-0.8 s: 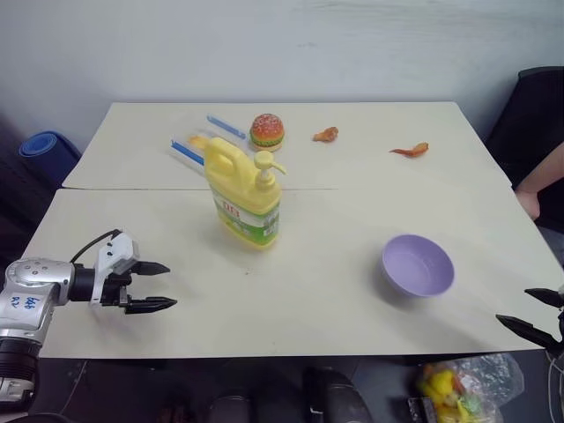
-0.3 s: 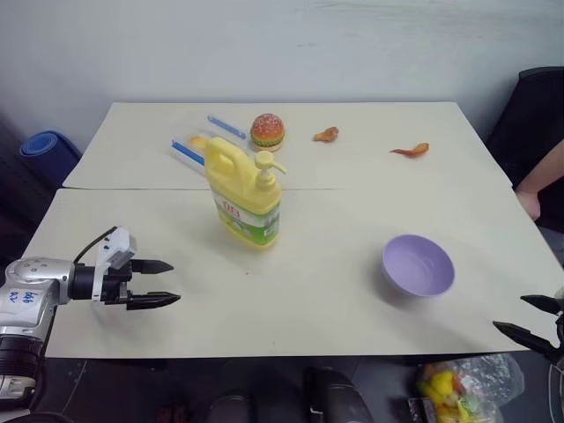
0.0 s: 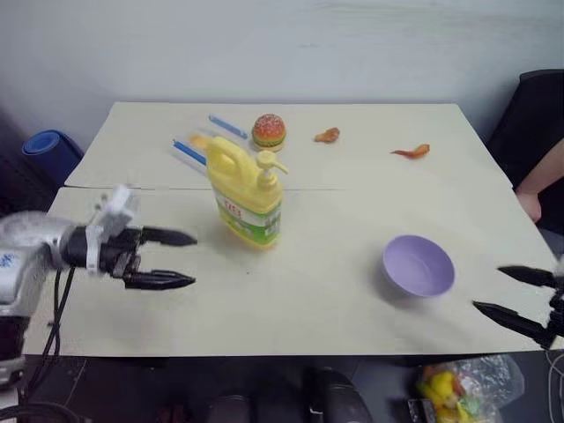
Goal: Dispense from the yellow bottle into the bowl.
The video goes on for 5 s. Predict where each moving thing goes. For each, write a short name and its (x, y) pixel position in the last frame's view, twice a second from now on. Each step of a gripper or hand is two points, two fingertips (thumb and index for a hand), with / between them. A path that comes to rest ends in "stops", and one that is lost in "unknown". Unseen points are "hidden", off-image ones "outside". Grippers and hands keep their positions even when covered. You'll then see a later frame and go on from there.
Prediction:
purple bowl: (418, 266) (418, 266) (421, 268) (426, 267) (379, 230) (321, 183) (324, 186) (325, 192) (327, 197) (326, 194) (324, 193)
left gripper: (197, 241)/(196, 280) (251, 246)/(228, 299) (263, 242)/(237, 297) (266, 235)/(240, 290) (258, 169)/(243, 214) (248, 89)/(247, 121) (264, 118)/(264, 135) (273, 133)/(272, 144) (281, 147)/(280, 152) (283, 146)/(282, 151) (284, 153)/(283, 158)
right gripper: (496, 268)/(471, 302) (419, 269)/(397, 302) (401, 279)/(391, 299) (404, 281)/(396, 290) (366, 247)/(359, 256) (317, 205)/(311, 215) (323, 207)/(317, 218) (326, 213)/(320, 226) (330, 219)/(323, 234) stops
human hand: (536, 221)/(530, 222) (542, 226)/(536, 227) (541, 225)/(535, 225) (540, 224)/(534, 225) (544, 224)/(538, 225) (549, 225)/(543, 226) outside outside outside outside outside

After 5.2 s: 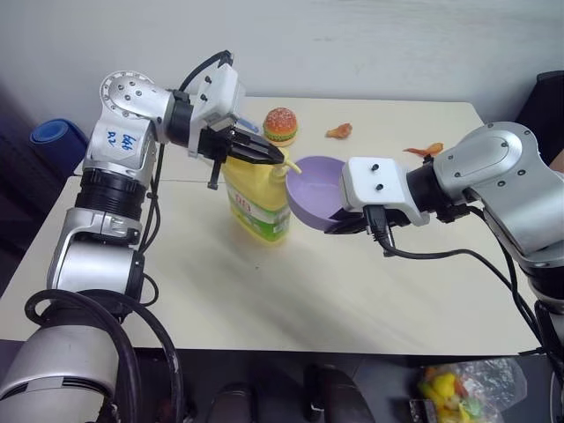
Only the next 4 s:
purple bowl: (324, 194) (323, 197) (323, 197) (323, 199) (323, 201) (328, 206) (352, 226) (372, 243) (373, 243)
left gripper: (285, 156)/(283, 161) (284, 128)/(282, 134) (300, 141)/(299, 145) (292, 147)/(290, 152) (295, 150)/(293, 155) (286, 140)/(284, 151) (237, 116)/(232, 157) (190, 195)/(178, 249) (167, 189)/(160, 237)
right gripper: (330, 217)/(323, 233) (330, 222)/(323, 236) (330, 223)/(324, 237) (330, 225)/(324, 239) (330, 226)/(324, 241) (333, 230)/(328, 245) (352, 249)/(347, 261) (383, 250)/(379, 268) (457, 208)/(443, 249)

